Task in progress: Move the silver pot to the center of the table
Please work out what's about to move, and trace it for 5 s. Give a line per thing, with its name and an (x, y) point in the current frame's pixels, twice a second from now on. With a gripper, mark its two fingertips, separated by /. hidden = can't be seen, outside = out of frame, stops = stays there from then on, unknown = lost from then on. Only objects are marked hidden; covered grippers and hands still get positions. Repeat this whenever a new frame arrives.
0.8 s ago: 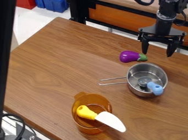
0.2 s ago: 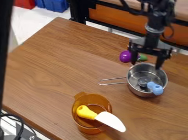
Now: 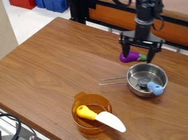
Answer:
silver pot with wire handle: (146, 80) (146, 80) (146, 80) (146, 80) (145, 78) (146, 76) (145, 72) (129, 59) (101, 57) (87, 60) (83, 64)
grey spoon with blue handle: (150, 86) (150, 86) (150, 86) (150, 86) (151, 82) (152, 81) (152, 75) (137, 62) (108, 60) (94, 63) (90, 65)
black robot gripper: (125, 58)/(148, 63) (120, 57)/(141, 62) (118, 63)/(138, 69) (116, 68)/(135, 75) (121, 71)/(131, 75) (125, 72)/(129, 74) (125, 68)/(129, 69) (109, 56)/(113, 58) (83, 55)/(87, 56) (69, 57)/(75, 59) (64, 60)/(74, 61)

